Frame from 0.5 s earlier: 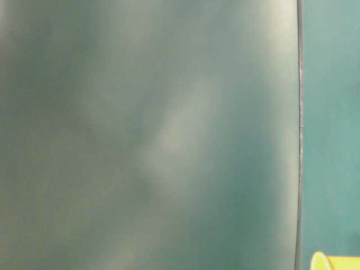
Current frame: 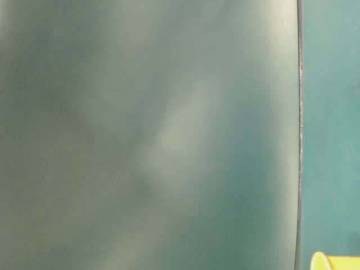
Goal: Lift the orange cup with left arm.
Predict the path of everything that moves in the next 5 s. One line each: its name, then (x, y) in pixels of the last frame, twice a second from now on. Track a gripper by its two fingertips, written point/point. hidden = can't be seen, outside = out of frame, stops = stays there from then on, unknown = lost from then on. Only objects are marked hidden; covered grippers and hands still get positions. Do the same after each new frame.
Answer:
orange cup: (338, 267) (338, 267) (338, 267) (338, 267) (338, 267) (338, 267) (338, 267) (324, 266) (288, 264) (251, 263) (214, 263)
black robot gripper: outside outside outside outside outside outside outside outside (291, 262)/(284, 268) (268, 262)/(262, 269) (229, 263)/(225, 269)

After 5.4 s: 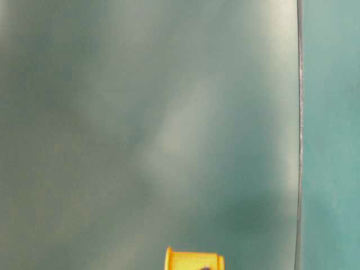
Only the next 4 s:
orange cup: (194, 265) (177, 267) (165, 268) stops

